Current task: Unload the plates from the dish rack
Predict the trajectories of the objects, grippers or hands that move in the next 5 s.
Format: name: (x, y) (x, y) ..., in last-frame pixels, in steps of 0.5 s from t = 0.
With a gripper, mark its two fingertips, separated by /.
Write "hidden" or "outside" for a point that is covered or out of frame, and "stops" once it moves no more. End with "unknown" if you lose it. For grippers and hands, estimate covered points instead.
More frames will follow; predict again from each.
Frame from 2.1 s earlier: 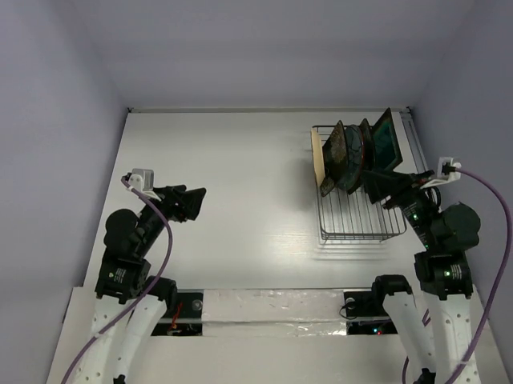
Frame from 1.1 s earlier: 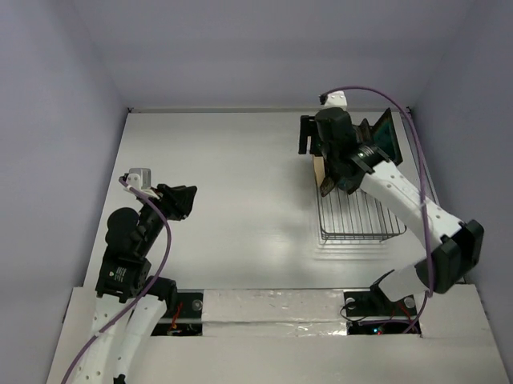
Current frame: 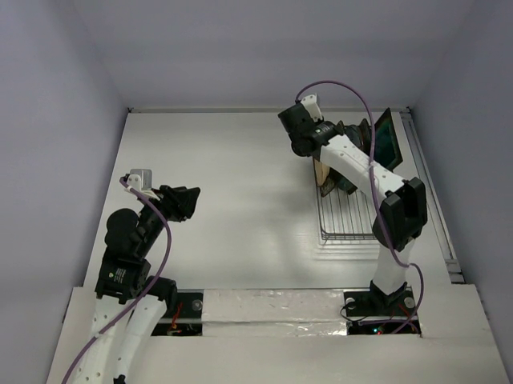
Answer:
round beige plate: (321, 155) (320, 149) (320, 144) (288, 124) (217, 170) (192, 180) stops
right gripper: (313, 152)/(319, 152) (313, 148)/(319, 148) (313, 145)/(318, 145) (298, 130)/(303, 133) (233, 162)/(236, 166) (209, 172)/(213, 176) (201, 170)/(219, 178) (246, 160)/(260, 167) (316, 152)/(323, 157) (328, 158)/(340, 160) (328, 154)/(337, 155)

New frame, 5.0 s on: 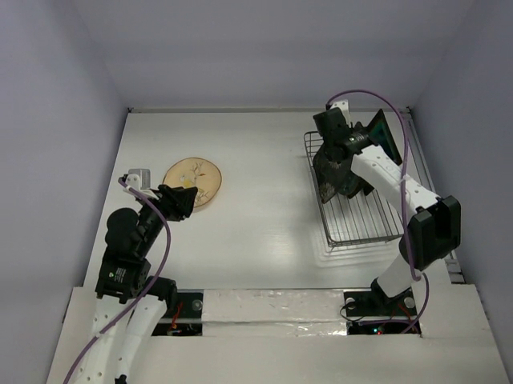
black square floral plate: (330, 164) (331, 162) (343, 142) (268, 174) (249, 217) (243, 214) (245, 213) stops
right gripper: (328, 154)/(337, 155) (329, 153)/(335, 154) (346, 138)/(352, 139) (288, 163)/(292, 167) (263, 200)/(268, 205) (259, 200)/(264, 205) (264, 200)/(270, 207) (292, 189)/(299, 197) (336, 171)/(345, 175) (351, 165)/(361, 166) (351, 158)/(357, 159)

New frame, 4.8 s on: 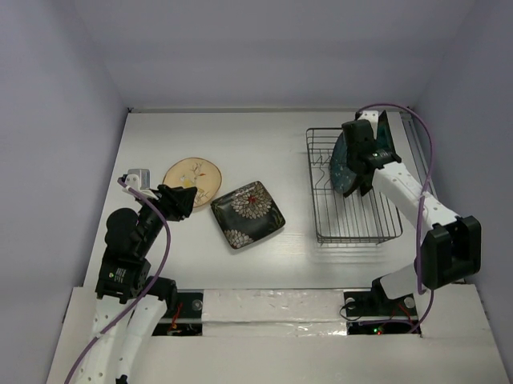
round beige plate: (192, 183) (192, 183) (192, 183) (192, 183) (192, 183) (192, 183) (191, 182) (189, 181) (184, 180) (178, 178) (178, 178)
round teal plate: (345, 161) (352, 156) (296, 144) (239, 153) (206, 176) (198, 177) (196, 178) (192, 178) (184, 177) (177, 177) (177, 177)
right gripper: (349, 161)/(356, 162) (354, 153)/(360, 154) (310, 144)/(315, 147) (261, 152)/(265, 157) (225, 175)/(230, 179) (214, 176)/(224, 181) (208, 176)/(225, 183) (202, 177)/(221, 185) (193, 173)/(214, 187) (186, 170)/(208, 189) (199, 166)/(217, 178)

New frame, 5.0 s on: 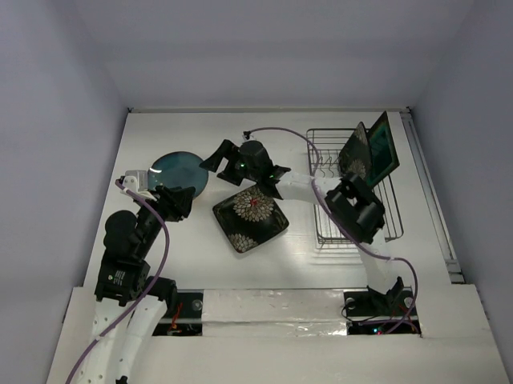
black square floral plate: (355, 159) (355, 159) (355, 159) (355, 159) (356, 157) (354, 144) (311, 149) (249, 195) (241, 208) (245, 210) (247, 211)
right gripper: (200, 166)/(218, 177) (317, 142)/(319, 156) (345, 149)/(362, 152) (350, 149)/(363, 150) (353, 148)/(359, 148) (354, 142)/(360, 143) (332, 152)/(336, 156) (274, 185)/(279, 190) (266, 196)/(270, 201) (269, 198)/(274, 203) (272, 200)/(277, 206)

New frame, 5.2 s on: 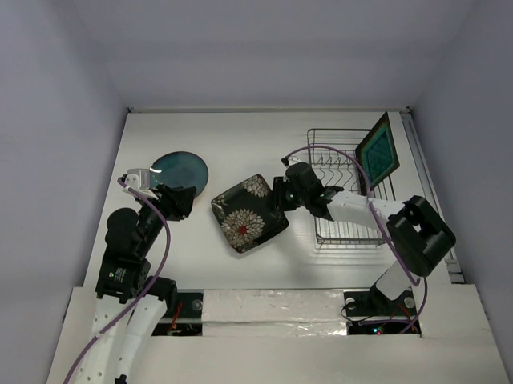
green square plate with brown rim: (378, 154) (378, 154) (378, 154) (378, 154) (378, 154) (377, 157) (379, 155) (382, 135) (347, 124) (256, 188) (241, 204)
wire dish rack: (354, 186) (354, 186) (354, 186) (354, 186) (354, 186) (348, 183) (344, 182) stops
right gripper: (273, 201)/(278, 207) (271, 202)/(282, 208) (311, 168)/(323, 174) (366, 139)/(377, 146) (384, 135)/(397, 143) (383, 143)/(392, 147) (385, 141)/(391, 144) (384, 126)/(390, 129) (355, 124)/(361, 129) (272, 175)/(277, 180) (257, 191)/(262, 196)

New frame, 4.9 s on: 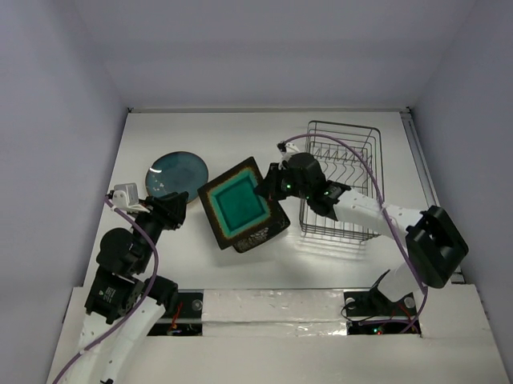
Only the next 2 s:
green square plate with brown rim: (239, 203) (249, 209) (251, 212) (254, 216) (254, 216)
right gripper: (255, 190)/(261, 194) (265, 195)/(270, 200) (264, 197)/(269, 201) (268, 200)/(283, 202) (265, 190)/(285, 192)

